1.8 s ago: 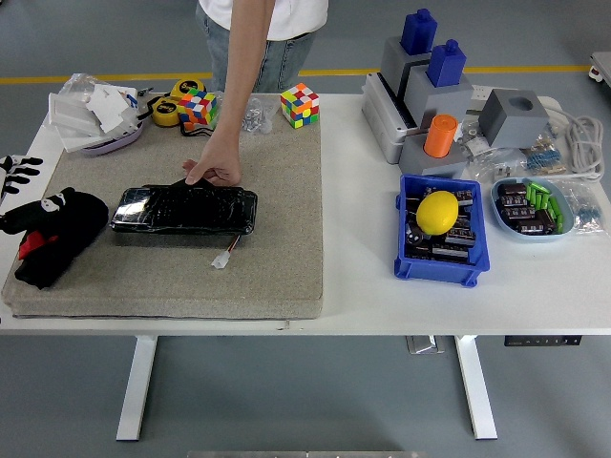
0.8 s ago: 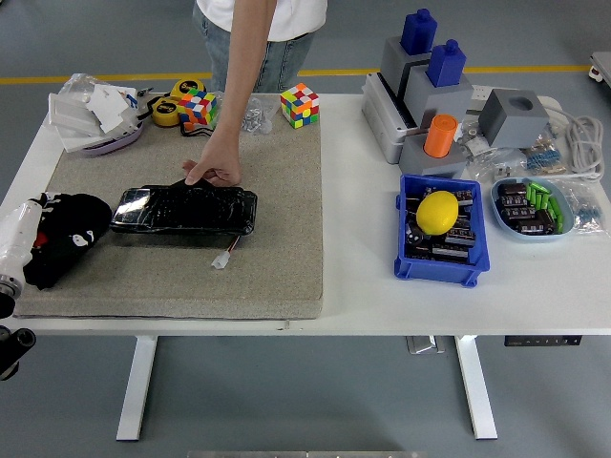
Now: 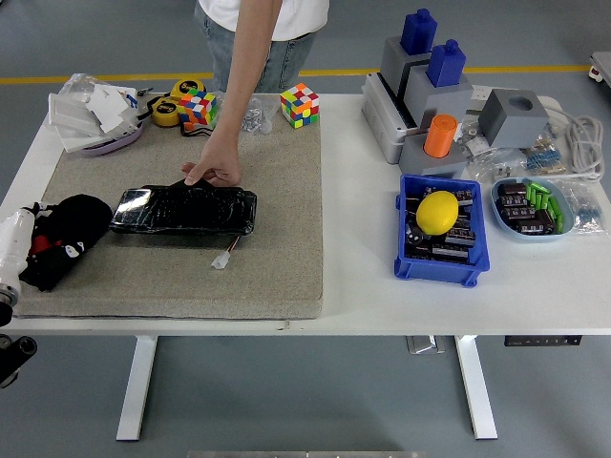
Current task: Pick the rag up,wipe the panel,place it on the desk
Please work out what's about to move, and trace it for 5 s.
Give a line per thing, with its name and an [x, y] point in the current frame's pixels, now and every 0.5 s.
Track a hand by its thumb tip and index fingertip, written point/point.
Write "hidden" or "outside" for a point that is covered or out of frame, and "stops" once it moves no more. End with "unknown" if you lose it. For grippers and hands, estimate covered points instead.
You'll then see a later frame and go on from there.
black rag with red patch: [65, 239] [66, 240] [65, 238] [62, 234] [62, 223] [73, 208] [92, 209] [132, 208] [171, 214] [208, 221] [204, 220]
left five-fingered robot hand: [93, 241]/[67, 211] [95, 243]/[71, 214] [89, 235]/[65, 210] [86, 229]/[62, 206] [86, 216]/[62, 195] [97, 202]/[73, 180] [116, 202]/[94, 179] [157, 201]/[137, 178] [196, 206]/[178, 183] [233, 212]/[220, 188] [229, 213]/[216, 187]
human hand on the right: [187, 183]/[183, 168] [185, 188]/[180, 178] [184, 191]/[179, 181] [185, 191]/[179, 179] stops

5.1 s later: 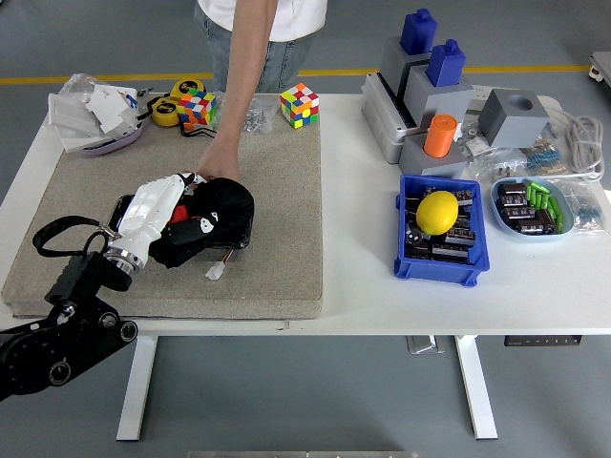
black rag with red patch: [201, 219] [160, 207] [134, 206] [100, 204] [85, 202] [115, 207] [159, 216] [195, 218] [212, 225] [193, 221] [154, 214]
left five-fingered robot hand: [226, 213]/[213, 186] [185, 199]/[168, 177] [158, 198]/[139, 176] [125, 198]/[103, 174] [110, 196]/[87, 173] [139, 199]/[119, 177] [184, 207]/[167, 184] [220, 210]/[206, 184] [237, 217]/[225, 191] [217, 213]/[204, 188] [179, 207]/[162, 183]

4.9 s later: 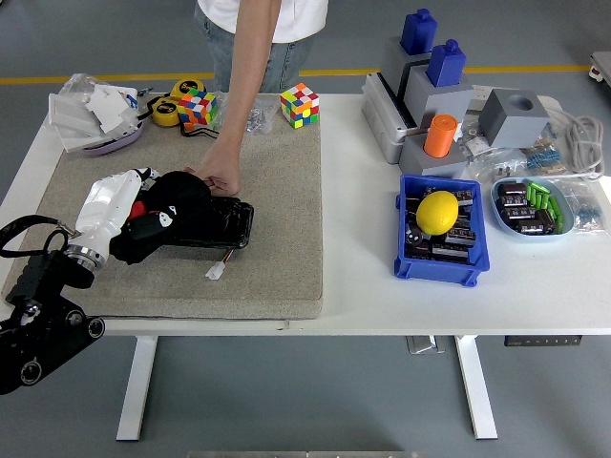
black rag with red patch: [160, 215] [131, 214] [111, 212] [151, 216] [190, 224] [213, 226] [183, 219] [132, 210] [98, 211] [51, 205] [40, 210]
left five-fingered robot hand: [185, 207]/[168, 183] [155, 206]/[136, 182] [136, 205]/[115, 181] [175, 208]/[158, 184] [215, 215]/[200, 191] [238, 217]/[226, 192] [207, 210]/[193, 186] [156, 203]/[137, 180] [122, 203]/[101, 180] [74, 198]/[51, 176] [65, 202]/[41, 180]

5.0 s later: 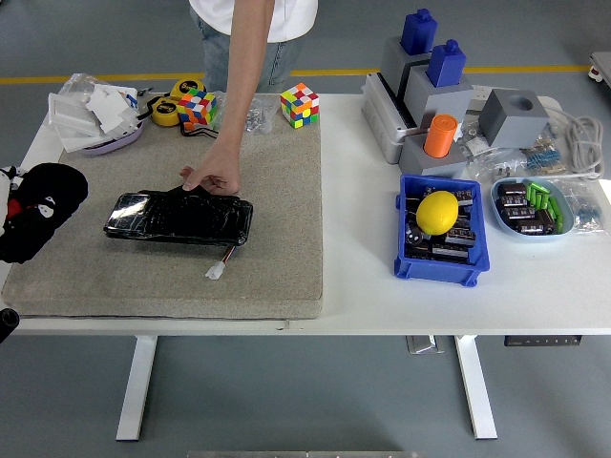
black rag with red patch: [40, 210] [42, 221] [49, 227] [55, 232] [61, 236] stops
glossy black panel with wire connector: [179, 218] [179, 218] [179, 218] [179, 218] [180, 219] [181, 223] [181, 224] [178, 225] [176, 228] stops
left five-fingered robot hand: [65, 202]/[41, 180] [64, 214]/[40, 193] [69, 224]/[45, 200] [76, 218]/[35, 184] [65, 198]/[32, 179] [35, 139]/[10, 126] [15, 107]/[3, 100] outside [0, 148]/[10, 125] [0, 143]/[6, 120] [6, 134]/[2, 116]
human hand on the right: [185, 189]/[181, 173] [185, 189]/[181, 173] [185, 189]/[181, 173] [185, 189]/[181, 174] [186, 190]/[178, 180] [176, 194]/[161, 189] [175, 194]/[163, 188] [174, 195]/[162, 191] [171, 198]/[160, 193] stops

